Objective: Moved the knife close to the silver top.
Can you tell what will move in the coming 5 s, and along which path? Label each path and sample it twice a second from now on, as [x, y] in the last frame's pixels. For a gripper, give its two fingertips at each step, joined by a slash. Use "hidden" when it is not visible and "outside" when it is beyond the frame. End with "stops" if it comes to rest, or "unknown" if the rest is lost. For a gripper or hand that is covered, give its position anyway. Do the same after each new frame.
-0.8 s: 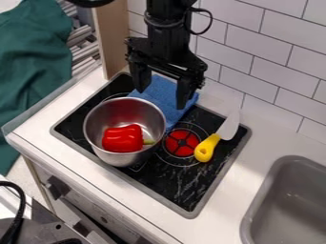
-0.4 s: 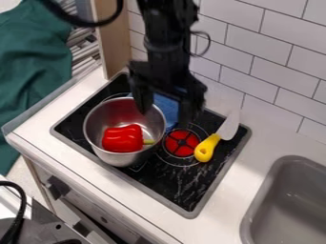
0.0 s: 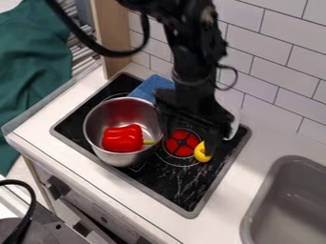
toy knife with yellow handle: [218, 136] [218, 136] [215, 132] [208, 123] [201, 114] [190, 99] [184, 97] [180, 98] [180, 101] [181, 105] [181, 108]
black robot gripper: [167, 138]/[209, 155] [181, 144]/[219, 161] [188, 144]/[222, 159] [186, 134]/[214, 145] [183, 125]/[206, 131] [174, 111]/[195, 115] [169, 109]/[189, 112] [166, 110]/[186, 112] [165, 110]/[190, 112] [164, 109]/[196, 112] [163, 109]/[200, 112]

